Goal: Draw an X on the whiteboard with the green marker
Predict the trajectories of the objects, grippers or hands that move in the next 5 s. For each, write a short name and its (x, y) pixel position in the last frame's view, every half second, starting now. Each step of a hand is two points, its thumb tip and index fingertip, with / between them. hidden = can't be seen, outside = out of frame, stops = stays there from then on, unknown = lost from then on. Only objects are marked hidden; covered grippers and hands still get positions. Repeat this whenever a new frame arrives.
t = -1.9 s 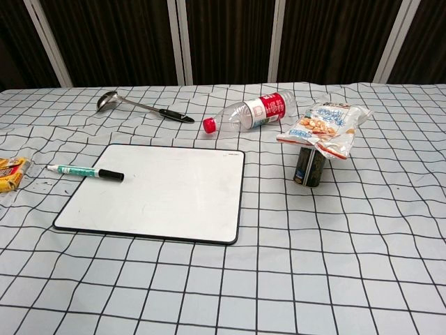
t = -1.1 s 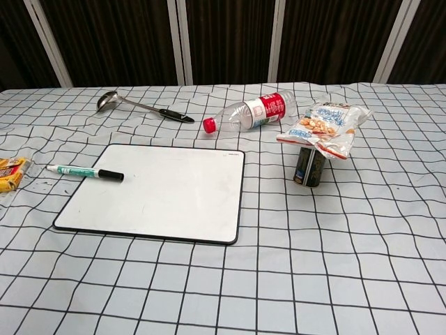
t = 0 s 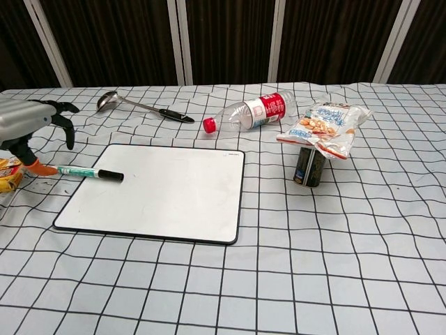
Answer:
green marker with black cap: (85, 172) (85, 172) (87, 170) (128, 140) (175, 147) (199, 155) (192, 156) (160, 144) (145, 110) (179, 131) (193, 144)
robot hand: (56, 171)/(70, 148) (83, 181)/(93, 165) (90, 177)/(95, 165) (128, 149)/(130, 133) (176, 157)/(175, 140) (201, 164)/(199, 147) (195, 164)/(193, 149) (162, 152)/(160, 138) (146, 120)/(143, 106) (182, 139)/(179, 124) (196, 151)/(194, 137)

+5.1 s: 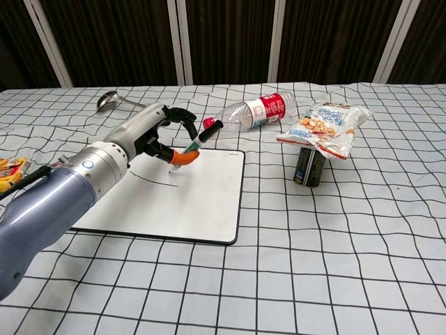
green marker with black cap: (195, 146) (171, 156) (127, 138) (148, 132) (184, 147) (198, 151) (204, 146) (208, 131) (176, 121) (94, 147) (86, 156)
robot hand: (198, 154)/(196, 140) (174, 163)/(171, 149) (129, 148)/(125, 131) (150, 142)/(147, 124) (187, 156)/(184, 140) (201, 159)/(198, 144) (206, 154)/(203, 139) (211, 140)/(208, 124) (178, 128)/(179, 114) (98, 153)/(102, 141) (92, 165)/(94, 152)

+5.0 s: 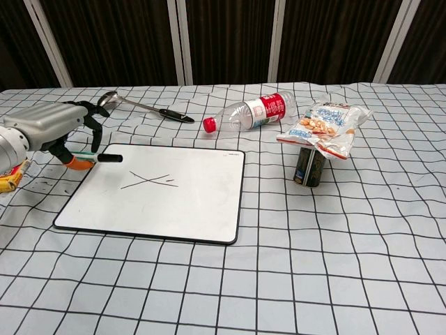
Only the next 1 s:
green marker with black cap: (86, 156) (95, 164) (88, 172)
robot hand: (92, 165)/(94, 152) (75, 168)/(90, 135) (6, 157)/(1, 135)

